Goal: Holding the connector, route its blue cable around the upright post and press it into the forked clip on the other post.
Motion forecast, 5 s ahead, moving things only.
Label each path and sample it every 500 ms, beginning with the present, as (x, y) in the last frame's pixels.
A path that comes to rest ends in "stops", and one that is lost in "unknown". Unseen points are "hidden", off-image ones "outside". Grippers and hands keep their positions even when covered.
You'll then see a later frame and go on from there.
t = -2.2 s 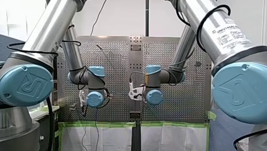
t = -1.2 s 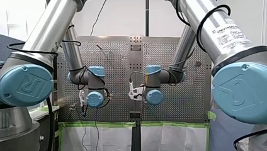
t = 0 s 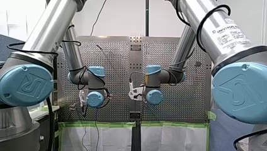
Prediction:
blue cable with connector: (98, 119) (99, 120) (99, 121) (99, 123) (98, 123) (99, 121) (99, 115) (98, 109) (97, 103) (96, 98) (93, 92)
robot's left gripper: (105, 92) (105, 92) (105, 92) (105, 100) (104, 107) (108, 95) (105, 88) (104, 76) (100, 65) (95, 50) (89, 36)
robot's right gripper: (143, 89) (141, 95) (136, 102) (136, 102) (137, 102) (146, 98) (154, 86) (151, 71) (145, 60) (140, 55) (135, 47)

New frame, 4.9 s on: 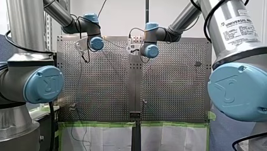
blue cable with connector: (93, 93) (93, 91) (94, 90) (94, 91) (94, 93) (95, 95) (97, 97) (101, 99) (102, 99) (104, 98) (108, 96)
robot's left gripper: (91, 38) (87, 38) (88, 38) (87, 43) (90, 50) (93, 53) (93, 53) (93, 57) stops
robot's right gripper: (136, 49) (132, 40) (132, 30) (131, 36) (131, 40) (134, 48) (139, 62) (146, 75) (152, 80) (156, 84) (164, 93)

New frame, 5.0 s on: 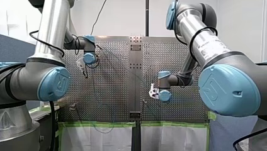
blue cable with connector: (108, 96) (109, 94) (112, 95) (113, 96) (114, 98) (114, 99) (114, 99) (114, 98) (115, 97) stops
robot's right gripper: (164, 93) (171, 108) (175, 126) (177, 137) (176, 143) outside (175, 143) (175, 137) (175, 128) (176, 115) (175, 102)

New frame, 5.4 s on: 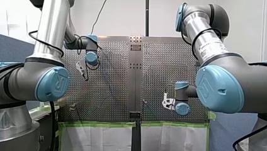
robot's left gripper: (94, 63) (89, 64) (86, 58) (85, 41) (86, 25) (93, 37) (94, 40) (90, 40) (88, 40) (91, 39) (95, 42)

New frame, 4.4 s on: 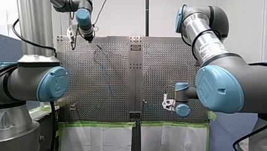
robot's left gripper: (89, 39) (95, 41) (99, 54) (107, 57) (108, 61) (109, 58) (110, 58) (105, 60) (104, 62) (101, 57) (101, 63)

